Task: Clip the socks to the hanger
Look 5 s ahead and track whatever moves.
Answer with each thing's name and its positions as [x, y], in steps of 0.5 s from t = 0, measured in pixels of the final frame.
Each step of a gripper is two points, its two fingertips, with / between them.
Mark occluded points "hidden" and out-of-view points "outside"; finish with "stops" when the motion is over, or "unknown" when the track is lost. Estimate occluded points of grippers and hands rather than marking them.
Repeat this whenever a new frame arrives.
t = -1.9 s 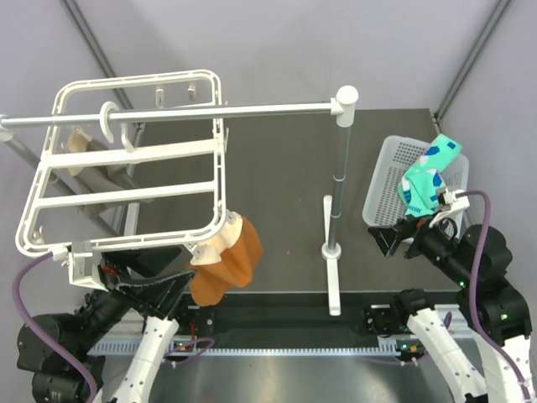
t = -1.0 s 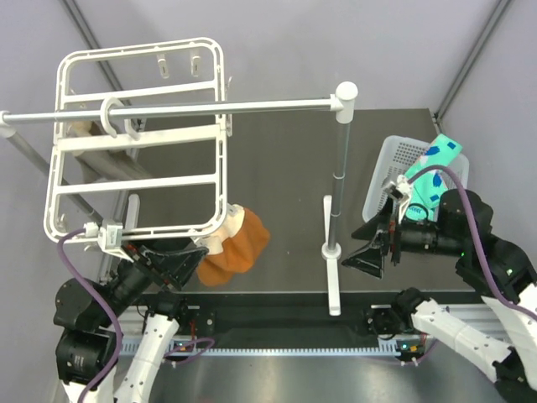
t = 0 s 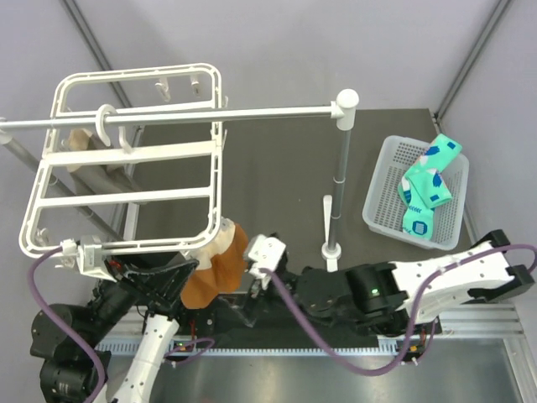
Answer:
white clip hanger: [130, 156] [121, 154] [134, 149] [137, 159] [138, 153] [140, 149] [150, 153] [185, 149] [210, 148] [199, 157] [199, 158]
orange socks with cream cuffs: [214, 261] [195, 272] [225, 236] [253, 213] [266, 201] [282, 189] [299, 187] [313, 197] [315, 208] [291, 210] [295, 192]
grey socks with beige cuffs: [99, 166] [92, 160] [103, 165] [94, 193] [99, 192] [97, 190] [106, 204] [135, 192] [147, 190] [128, 202] [129, 218]
robot's left gripper: [180, 241]/[196, 255] [177, 245]/[193, 261] [164, 262]/[183, 280] [116, 295]/[144, 330] [95, 266]/[125, 284] [57, 257]/[86, 253] [82, 229]/[106, 220] [153, 207]/[163, 209] [152, 207]/[169, 215] [131, 239]/[151, 255] [161, 254]/[178, 282]
robot's right gripper: [221, 296]/[242, 258] [198, 281]/[200, 278] [235, 232]/[235, 232] [265, 206]/[265, 206] [280, 190]/[280, 190] [297, 180]/[297, 180] [316, 174]/[316, 174] [296, 207]/[316, 185] [316, 235]/[330, 198] [273, 220]/[290, 192] [274, 200]/[297, 174]

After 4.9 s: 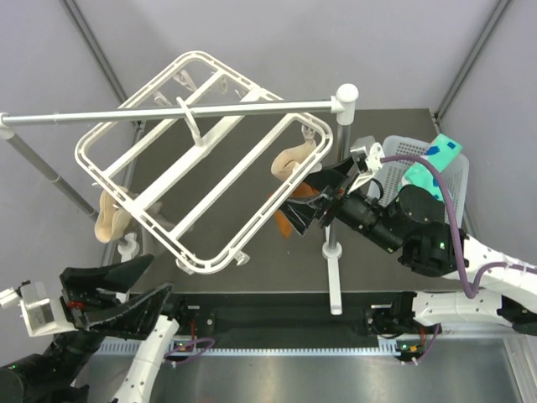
white clip hanger: [201, 156] [193, 164] [196, 160] [189, 157] [185, 155] [184, 154] [184, 154] [184, 154] [182, 158] [186, 156] [187, 157]
orange socks with cream cuffs: [294, 185] [299, 214] [306, 212] [297, 208] [294, 204] [295, 201] [295, 200] [296, 201] [295, 204] [299, 207] [298, 208]
grey socks with beige cuffs: [129, 218] [128, 218] [121, 202] [113, 199] [114, 201] [113, 204] [114, 202] [110, 204] [115, 204] stops
robot's left gripper: [151, 251]/[169, 276] [179, 249]/[192, 283] [183, 245]/[195, 278] [183, 238]/[195, 269] [187, 236]/[196, 260] [187, 236]/[196, 260] [187, 236]/[196, 260] [187, 236]/[196, 260] [183, 242]/[194, 267] [141, 270]/[168, 295] [168, 269]/[183, 290]
robot's right gripper: [274, 198]/[296, 173] [290, 230]/[307, 193] [315, 253]/[321, 211] [262, 270]/[263, 232] [234, 297]/[237, 252] [225, 280]/[231, 253] [217, 277]/[224, 251] [209, 277]/[215, 257] [208, 268]/[209, 265] stops

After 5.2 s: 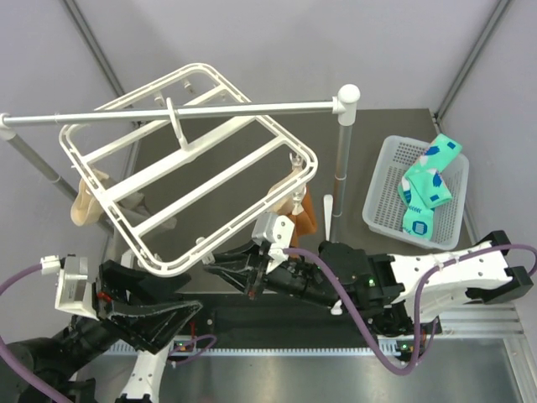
white clip hanger: [186, 159] [185, 157] [174, 154] [188, 154] [175, 153] [174, 150] [205, 144] [203, 144] [201, 141] stops
orange socks with cream cuffs: [294, 207] [300, 205] [287, 207] [303, 204] [291, 209] [287, 207] [306, 217] [309, 207] [300, 219] stops
grey socks with beige cuffs: [114, 203] [116, 202] [105, 199] [126, 201] [108, 200] [107, 202] [138, 177] [127, 176] [140, 167] [121, 169] [140, 163]
robot's left gripper: [188, 270]/[198, 294] [187, 263]/[199, 288] [187, 260]/[197, 279] [189, 252]/[200, 269] [194, 254]/[200, 266] [196, 257]/[198, 260] [192, 254]/[192, 254] [190, 254]/[191, 255] [191, 252]/[191, 253] stops
robot's right gripper: [206, 265]/[207, 262] [200, 283]/[201, 280] [206, 283]/[207, 281] [208, 285]/[209, 282] [206, 282]/[206, 279] [205, 280]/[206, 277] [216, 297]/[226, 254] [300, 262]/[323, 238] [360, 221]/[387, 222] [390, 193]/[420, 205] [420, 173]/[444, 190]

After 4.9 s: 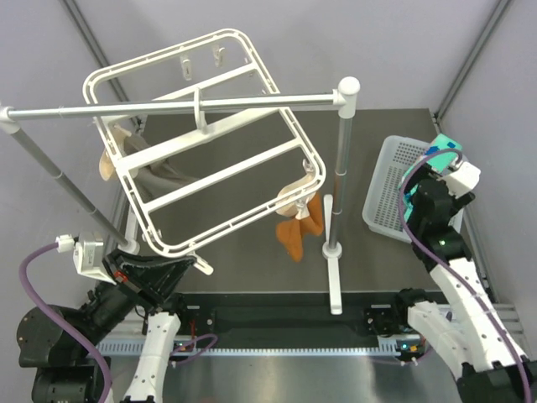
white clip hanger: [202, 139] [211, 138] [218, 139] [217, 139] [216, 139] [216, 139] [216, 138] [218, 136] [224, 134] stops
orange socks with cream cuffs: [300, 215] [309, 220] [311, 223] [310, 223] [311, 223] stops
grey socks with beige cuffs: [141, 163] [131, 163] [156, 163] [145, 165] [151, 164] [149, 165] [146, 164] [153, 162] stops
mint green patterned sock: [432, 170] [432, 170] [432, 170] [431, 168] [430, 168] [429, 177] [428, 178] [428, 175] [423, 175] stops
robot's right gripper: [418, 176]/[444, 193] [418, 171]/[432, 193] [423, 175]/[428, 196] [423, 183]/[425, 190] [429, 178]/[429, 178] [414, 159]/[427, 178] [420, 175]/[420, 175] [411, 165]/[411, 165] [396, 194]/[412, 203] [409, 174]/[418, 202] [412, 179]/[416, 202]

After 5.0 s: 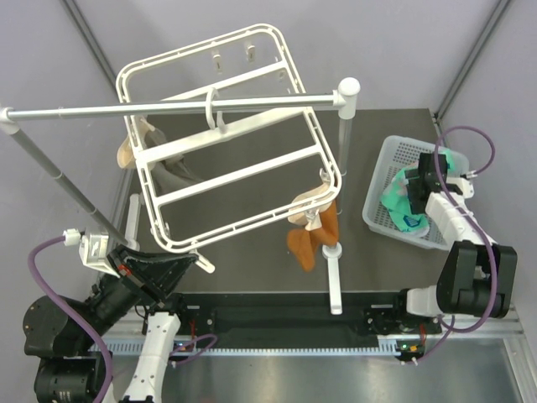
mint green patterned sock: [405, 203] [405, 203] [410, 198] [406, 179] [394, 200] [366, 257] [364, 302] [312, 312] [273, 309] [256, 292] [255, 290]
robot's right gripper: [412, 179]/[415, 202] [414, 199]/[414, 199] [427, 167]/[427, 167] [414, 153]/[414, 153] [418, 167]/[418, 167] [376, 232]/[376, 232] [355, 278]/[355, 278] [310, 313]/[310, 313] [264, 291]/[264, 291] [253, 280]/[253, 280] [251, 280]/[251, 280]

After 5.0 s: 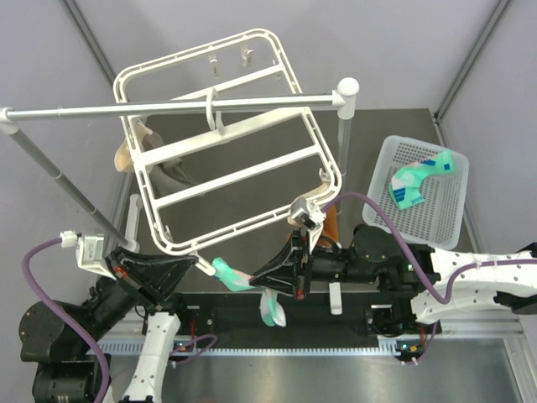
white clip hanger: [222, 138] [221, 138] [219, 138] [212, 143] [208, 149] [206, 153] [201, 154] stops
orange socks with cream cuffs: [314, 225] [314, 224] [314, 224] [311, 221] [307, 209] [309, 198] [308, 181] [303, 175] stops
grey socks with beige cuffs: [152, 161] [149, 161] [152, 163] [139, 170] [132, 187] [128, 202] [126, 224] [126, 233] stops
mint green patterned sock: [255, 290] [250, 298] [247, 294] [244, 288] [253, 280] [272, 266] [281, 257] [286, 251] [292, 245] [287, 246] [280, 249]
robot's left gripper: [193, 250]/[194, 251] [193, 251]/[194, 251] [194, 251]/[194, 251] [187, 247]/[200, 259] [166, 264]/[183, 284] [162, 245]/[181, 254] [179, 236]/[193, 250] [185, 239]/[199, 259] [193, 233]/[204, 253] [200, 233]/[208, 252] [202, 234]/[211, 252]
robot's right gripper: [251, 280]/[251, 280] [243, 280]/[243, 280] [241, 282]/[241, 282] [237, 283]/[237, 283] [248, 264]/[248, 264] [274, 244]/[274, 244] [285, 229]/[285, 229] [290, 221]/[290, 221] [296, 217]/[297, 217] [294, 219]/[295, 217] [288, 223]/[290, 220]

